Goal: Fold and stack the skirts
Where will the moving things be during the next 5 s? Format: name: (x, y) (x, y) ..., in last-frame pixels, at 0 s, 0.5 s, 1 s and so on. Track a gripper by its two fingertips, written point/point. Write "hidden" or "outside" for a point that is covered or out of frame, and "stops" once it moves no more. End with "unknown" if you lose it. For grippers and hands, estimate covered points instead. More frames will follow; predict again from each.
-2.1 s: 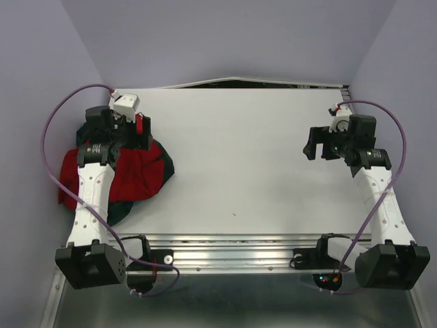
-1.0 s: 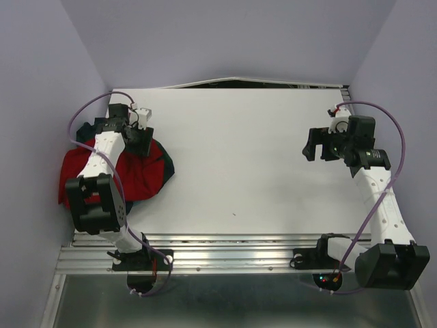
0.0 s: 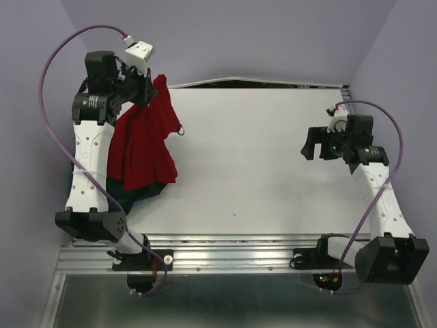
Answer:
red pleated skirt: (142, 140) (188, 127) (236, 135) (238, 161) (237, 161) (236, 161) (235, 161) (235, 160) (235, 160) (236, 158) (236, 153)
robot's left gripper: (156, 91)/(156, 91) (202, 79)/(202, 79) (232, 96)/(232, 97) (204, 167)/(204, 167) (198, 146)/(199, 165) (206, 145)/(208, 165) (208, 145)/(215, 162) (205, 143)/(218, 159) (210, 156)/(223, 173) (208, 163)/(210, 165) (201, 129)/(201, 129)
robot's right gripper: (302, 151)/(324, 149) (303, 145)/(324, 145) (291, 145)/(307, 144) (286, 159)/(296, 160) (271, 174)/(278, 174) (258, 177)/(265, 178) (255, 177)/(255, 177) (262, 158)/(262, 158) (268, 158)/(268, 158) (280, 155)/(280, 155) (292, 125)/(292, 125)

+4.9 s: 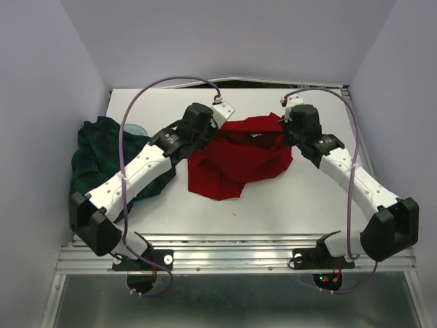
red pleated skirt: (237, 154) (229, 146) (242, 117) (242, 119) (242, 130) (241, 143) (245, 157) (246, 159) (246, 159) (246, 158) (246, 149)
robot's left gripper: (202, 133)/(202, 133) (198, 115)/(198, 115) (204, 66)/(204, 66) (207, 40)/(207, 40) (205, 121)/(205, 122) (207, 155)/(208, 155) (207, 186)/(207, 205) (210, 180)/(215, 199) (224, 185)/(217, 205) (234, 204)/(233, 206) (226, 120)/(226, 120)
robot's right gripper: (291, 132)/(291, 132) (296, 106)/(296, 106) (300, 55)/(300, 55) (311, 19)/(311, 19) (291, 116)/(291, 116) (297, 147)/(297, 147) (303, 192)/(312, 173) (296, 195)/(307, 187) (289, 189)/(302, 183) (295, 193)/(311, 186) (299, 178)/(314, 162)

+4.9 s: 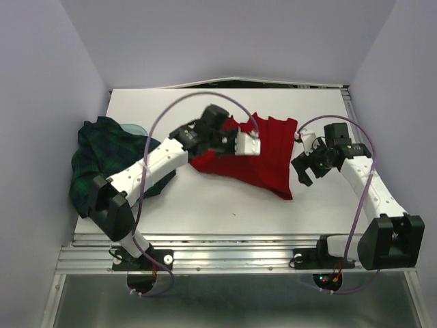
red pleated skirt: (250, 151) (234, 143) (234, 143) (236, 147) (238, 152) (242, 157) (246, 116) (256, 55) (250, 112) (250, 138) (248, 153)
robot's left gripper: (237, 147)/(237, 147) (214, 132)/(214, 132) (215, 136)/(215, 136) (214, 135)/(214, 135) (201, 124)/(201, 124) (191, 111)/(191, 111) (210, 81)/(210, 81) (210, 48)/(210, 48) (207, 135)/(207, 135) (213, 174)/(213, 175) (217, 173)/(217, 189)
robot's right gripper: (300, 181)/(316, 166) (290, 176)/(302, 159) (276, 161)/(288, 151) (269, 147)/(273, 145) (285, 134)/(285, 134) (302, 101)/(302, 101) (296, 83)/(296, 83) (303, 31)/(303, 31) (283, 145)/(283, 145) (288, 178)/(288, 173) (296, 181)/(300, 159)

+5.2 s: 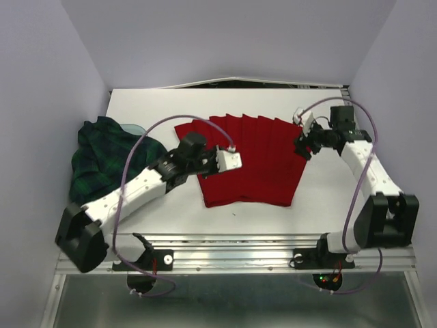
red pleated skirt: (247, 159) (251, 159) (258, 161) (266, 163) (267, 164) (259, 167) (252, 169) (252, 169) (252, 171) (250, 179) (249, 184)
robot's left gripper: (221, 160)/(222, 166) (211, 168)/(211, 168) (241, 190)/(241, 190) (249, 162)/(250, 163) (226, 170)/(226, 170) (219, 193)/(219, 193) (216, 195)/(216, 195) (228, 172)/(229, 174) (221, 168)/(221, 169) (225, 196)/(225, 197) (230, 105)/(236, 125)
robot's right gripper: (294, 152)/(303, 138) (289, 165)/(298, 162) (291, 137)/(302, 134) (292, 123)/(304, 117) (297, 164)/(307, 159) (284, 160)/(292, 154) (276, 160)/(284, 153) (270, 132)/(280, 124) (261, 143)/(269, 138) (250, 151)/(257, 143) (257, 125)/(270, 111)

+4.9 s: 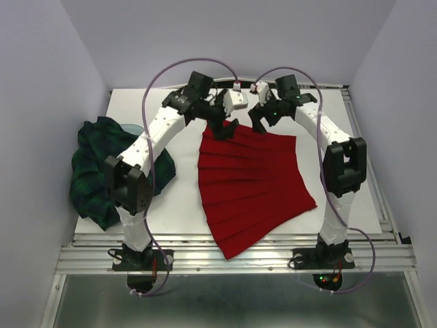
red pleated skirt: (249, 184) (249, 184) (249, 184) (248, 184) (248, 184) (244, 166) (243, 156) (249, 170) (250, 172) (253, 174) (254, 178)
robot's left gripper: (230, 120)/(235, 139) (220, 104)/(230, 118) (220, 105)/(230, 116) (217, 120)/(225, 126) (218, 127)/(218, 127) (213, 110)/(213, 110) (207, 89)/(207, 89) (217, 157)/(217, 157) (220, 167)/(220, 167) (226, 157)/(226, 157) (231, 199)/(233, 207)
robot's right gripper: (254, 130)/(266, 116) (279, 125)/(293, 113) (281, 141)/(290, 133) (282, 143)/(286, 139) (283, 141)/(283, 141) (281, 127)/(281, 126) (284, 110)/(284, 109) (286, 147)/(286, 147) (288, 152)/(288, 152) (293, 136)/(294, 136) (295, 171)/(298, 153)

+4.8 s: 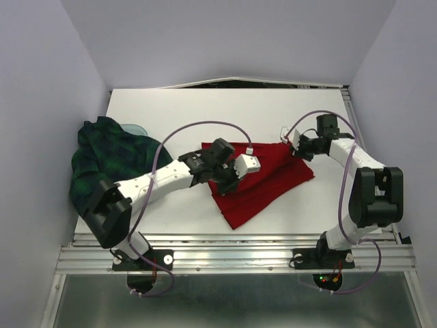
red pleated skirt: (254, 178) (254, 179) (254, 179) (253, 179) (251, 167) (246, 151) (243, 146) (243, 146) (242, 145) (241, 153) (251, 145)
robot's left gripper: (235, 190)/(235, 190) (232, 186)/(236, 207) (230, 174)/(237, 185) (247, 172)/(251, 179) (242, 153)/(245, 156) (225, 133)/(233, 143) (227, 134)/(234, 149) (261, 155)/(264, 175) (263, 160)/(268, 168) (226, 170)/(230, 173) (234, 146)/(237, 149)
robot's right gripper: (293, 154)/(293, 153) (300, 162)/(304, 140) (300, 154)/(305, 147) (308, 173)/(313, 171) (293, 194)/(296, 192) (273, 169)/(278, 163) (284, 153)/(290, 149) (291, 147)/(302, 146) (285, 161)/(286, 161) (277, 179)/(281, 180) (285, 144)/(290, 143)

